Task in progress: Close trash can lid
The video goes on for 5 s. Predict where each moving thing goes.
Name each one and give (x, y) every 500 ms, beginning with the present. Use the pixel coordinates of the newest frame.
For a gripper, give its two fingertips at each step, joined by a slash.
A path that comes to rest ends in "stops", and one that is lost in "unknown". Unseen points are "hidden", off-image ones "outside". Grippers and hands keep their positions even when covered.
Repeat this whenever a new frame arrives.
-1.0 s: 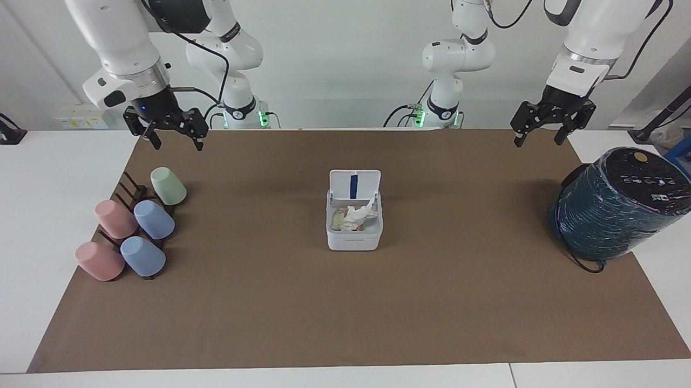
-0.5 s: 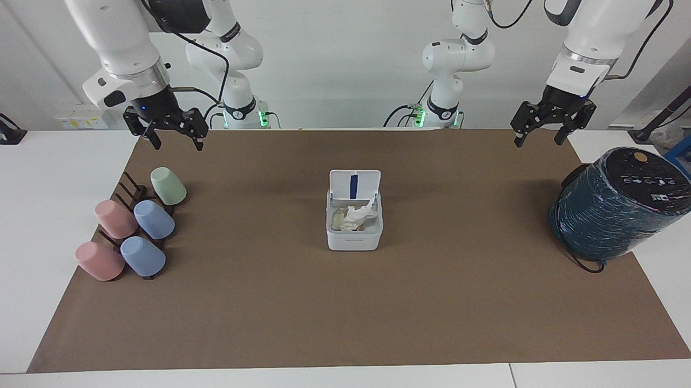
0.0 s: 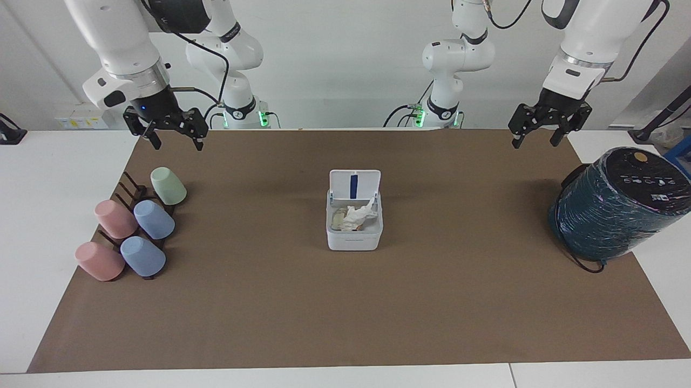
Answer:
white trash can lid: (354, 184) (354, 184) (354, 184) (354, 184) (354, 191) (354, 198) (354, 202) (354, 209) stops
robot's left gripper: (518, 145)/(555, 143) (486, 153)/(499, 153) (432, 158)/(440, 158) (390, 169)/(397, 169) (373, 188)/(380, 188) (374, 205)/(381, 205) (368, 208)/(375, 208) (365, 221)/(370, 220) (362, 228)/(367, 228) (359, 228)/(364, 228) (352, 230)/(356, 231)

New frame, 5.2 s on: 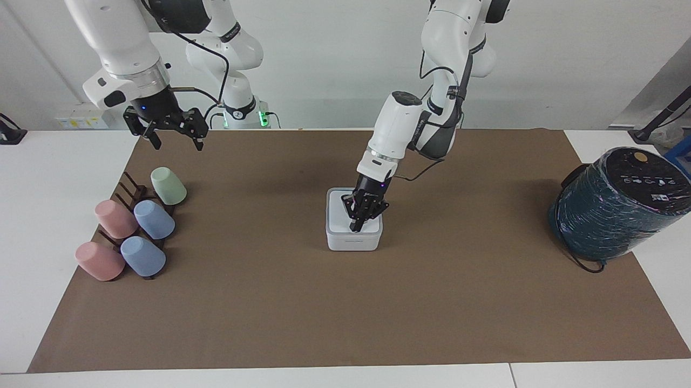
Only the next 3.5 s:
robot's left gripper: (352, 231)/(356, 231) (352, 230)/(357, 230) (354, 224)/(359, 224) (373, 210)/(378, 210) (452, 178)/(458, 177) (512, 144)/(526, 144) (507, 142)/(543, 141) (508, 147)/(545, 146)

